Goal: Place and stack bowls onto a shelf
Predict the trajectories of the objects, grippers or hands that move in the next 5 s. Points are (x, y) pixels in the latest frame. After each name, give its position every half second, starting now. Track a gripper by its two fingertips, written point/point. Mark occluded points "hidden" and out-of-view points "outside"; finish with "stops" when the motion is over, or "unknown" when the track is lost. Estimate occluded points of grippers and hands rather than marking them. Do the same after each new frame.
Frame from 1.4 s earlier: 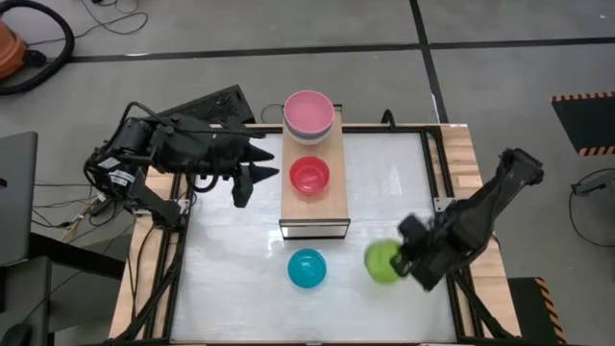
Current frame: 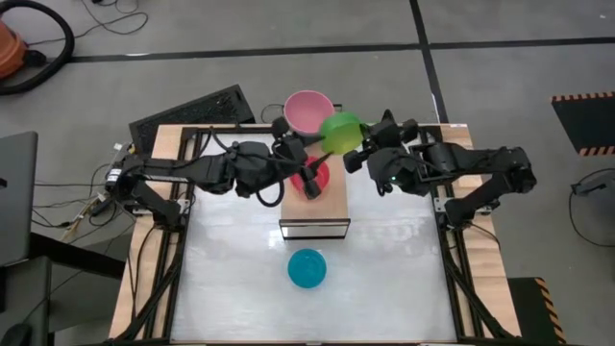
green bowl: (341, 133) (339, 131) (337, 129) (335, 127) (332, 126) (322, 138) (309, 160) (307, 166) (308, 169) stops
robot's left gripper: (326, 135)/(333, 148) (319, 127)/(327, 139) (312, 123)/(321, 135) (313, 117)/(322, 129) (313, 121)/(315, 122) (312, 122)/(312, 122) (296, 148)/(296, 148) (294, 149)/(294, 149) (297, 158)/(297, 158) (294, 156)/(296, 158) (294, 148)/(303, 157)
robot's right gripper: (361, 125)/(362, 125) (360, 121)/(360, 121) (360, 116)/(361, 116) (354, 118)/(354, 118) (353, 119)/(354, 118) (338, 135)/(347, 126) (346, 157)/(358, 142) (349, 161)/(361, 146) stops

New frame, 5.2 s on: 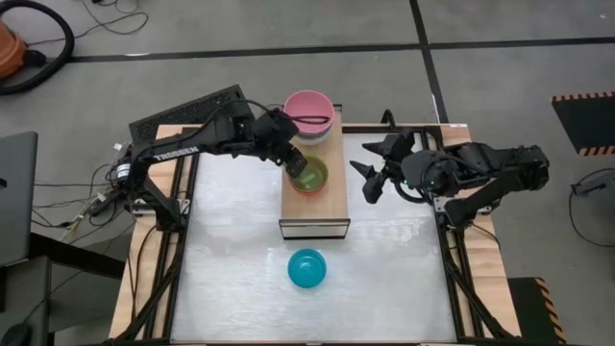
blue bowl: (307, 268) (307, 268) (307, 268) (307, 268) (310, 271) (314, 264) (319, 253) (326, 218) (335, 166) (339, 141) (340, 137)
robot's left gripper: (294, 146)/(302, 154) (271, 184)/(273, 195) (250, 206)/(252, 221) (246, 216)/(248, 232) (246, 216)/(248, 232) (247, 211)/(250, 227) (250, 203)/(253, 219) (258, 173)/(266, 188) (276, 141)/(287, 152) (305, 133)/(314, 146) (316, 130)/(325, 142)
robot's right gripper: (351, 162)/(363, 146) (344, 201)/(352, 185) (335, 261)/(345, 248) (329, 282)/(344, 275) (320, 281)/(335, 274) (324, 266)/(324, 266) (329, 260)/(329, 260) (356, 183)/(356, 183) (359, 141)/(359, 141) (363, 130)/(363, 130) (363, 127)/(364, 127)

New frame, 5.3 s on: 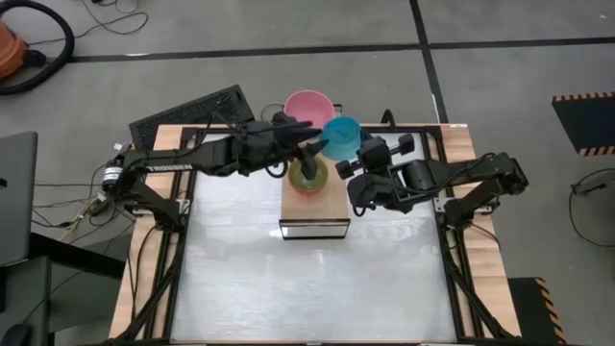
blue bowl: (340, 138) (336, 137) (331, 147) (316, 159) (304, 167) (305, 168) (307, 168) (312, 173) stops
robot's left gripper: (321, 130)/(328, 139) (321, 129)/(321, 130) (320, 137)/(320, 137) (294, 146)/(294, 146) (291, 154)/(291, 154) (292, 161)/(292, 161) (292, 162)/(292, 162) (294, 163)/(303, 166) (288, 135)/(296, 140) (239, 109)/(243, 118) (201, 120)/(201, 135)
robot's right gripper: (363, 129)/(363, 129) (358, 132)/(361, 131) (344, 153)/(359, 142) (377, 153)/(390, 140) (385, 149)/(400, 135) (386, 150)/(401, 136) (386, 150)/(401, 136) (387, 150)/(401, 136) (411, 140)/(422, 125) (432, 147)/(438, 130) (449, 147)/(447, 131)

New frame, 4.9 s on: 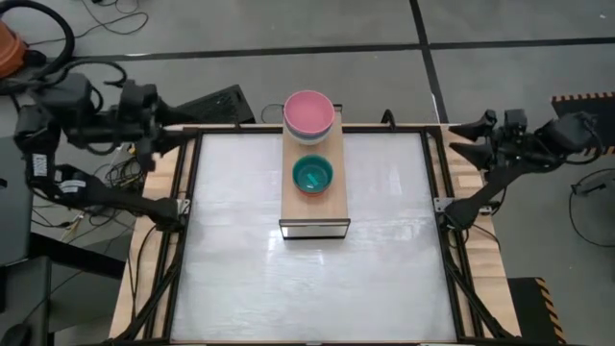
robot's left gripper: (202, 113)/(204, 128) (221, 153)/(219, 167) (207, 169)/(202, 182) (222, 174)/(220, 185) (234, 187)/(230, 197) (241, 191)/(240, 201) stops
robot's right gripper: (449, 145)/(448, 129) (455, 157)/(447, 143) (448, 159)/(443, 144) (415, 189)/(413, 174) (398, 208)/(396, 192) (396, 204)/(395, 189) (392, 205)/(393, 190) stops

